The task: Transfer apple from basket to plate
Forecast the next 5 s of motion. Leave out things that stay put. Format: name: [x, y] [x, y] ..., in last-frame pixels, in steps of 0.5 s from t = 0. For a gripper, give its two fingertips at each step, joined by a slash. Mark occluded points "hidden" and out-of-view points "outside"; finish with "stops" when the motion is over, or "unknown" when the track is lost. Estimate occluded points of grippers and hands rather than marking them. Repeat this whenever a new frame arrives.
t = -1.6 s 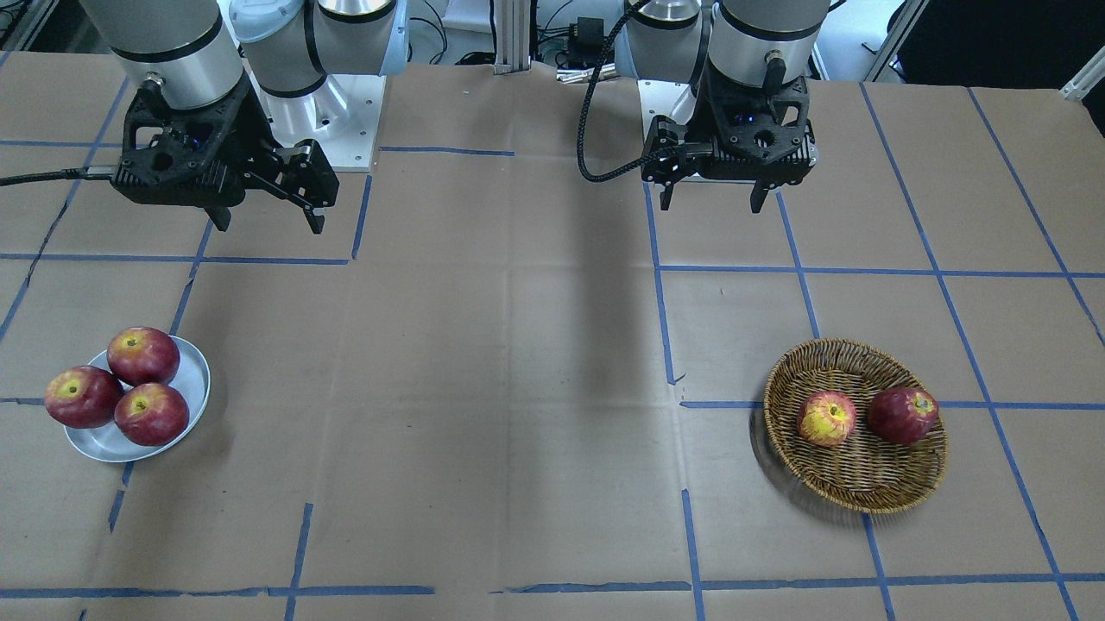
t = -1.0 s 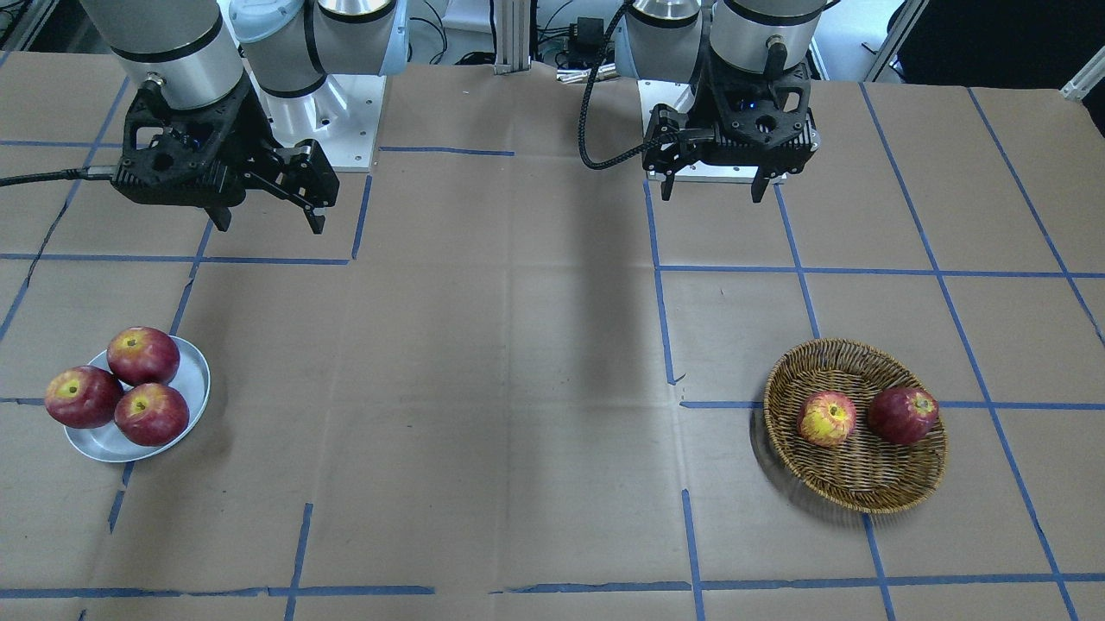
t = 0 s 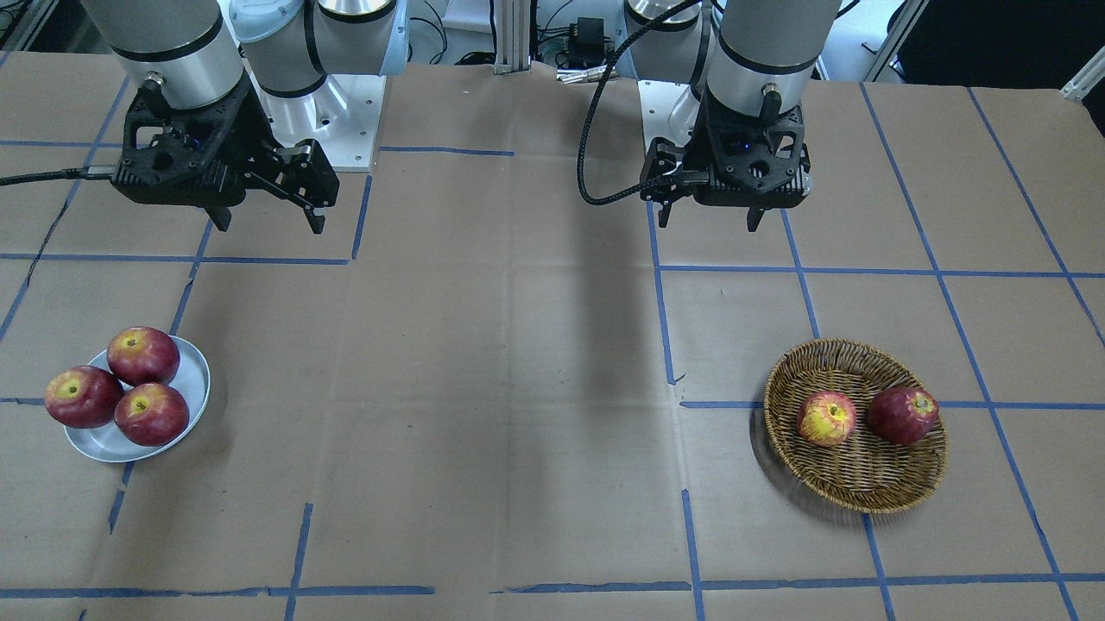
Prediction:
yellow-red apple: [829, 417] [829, 417] [829, 417] [829, 417] [829, 417] [828, 417] [825, 413] [744, 402] [610, 400] [495, 398] [495, 398]
robot's left gripper: [748, 243]/[667, 237] [815, 357]/[738, 340] [877, 419]/[806, 397] [861, 444]/[798, 418] [854, 442]/[793, 418] [850, 443]/[792, 421] [837, 436]/[800, 424] [749, 406]/[710, 402] [585, 396]/[547, 400] [515, 408]/[479, 412] [512, 414]/[471, 418]

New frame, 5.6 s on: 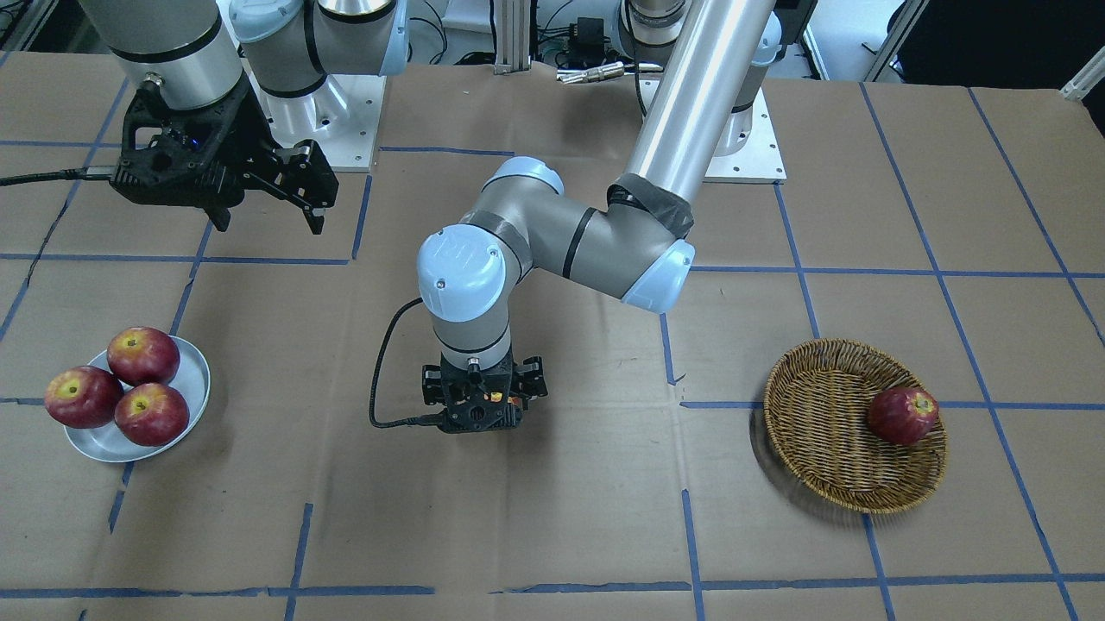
yellow-red apple: [495, 398] [495, 398] [495, 398] [495, 398] [495, 398] [495, 398] [495, 398] hidden hidden hidden [221, 354]
robot's left gripper: [521, 406]/[457, 411] [581, 324]/[505, 322] [715, 210]/[633, 197] [759, 168]/[676, 153] [763, 166]/[680, 151] [763, 164]/[680, 149] [763, 163]/[680, 147] [763, 162]/[680, 147] [763, 161]/[680, 146] stops
robot's right gripper: [316, 227]/[231, 224] [317, 227]/[231, 224] [322, 222]/[237, 220] [346, 247]/[263, 243] [462, 317]/[384, 314] [516, 373]/[448, 372] [528, 398]/[465, 398] [528, 396]/[469, 397] [512, 409]/[475, 409] [439, 382]/[396, 382] [220, 344]/[171, 347]

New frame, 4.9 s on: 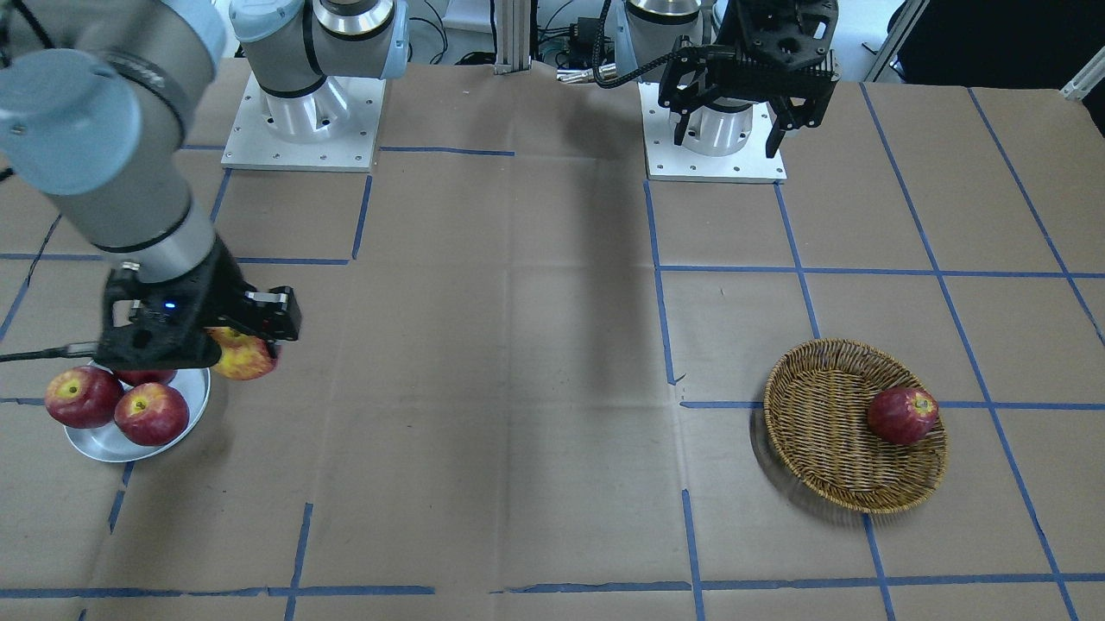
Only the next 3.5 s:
yellow-red apple: [243, 352] [165, 360] [86, 368] [76, 371] [92, 371] [102, 371] stops
robot's right gripper: [283, 351]/[236, 353] [128, 339]/[80, 346] [106, 368]/[61, 377] [115, 373]/[73, 382] [132, 365]/[83, 376] [115, 357]/[37, 372] [124, 327]/[34, 343] [254, 256]/[165, 263]

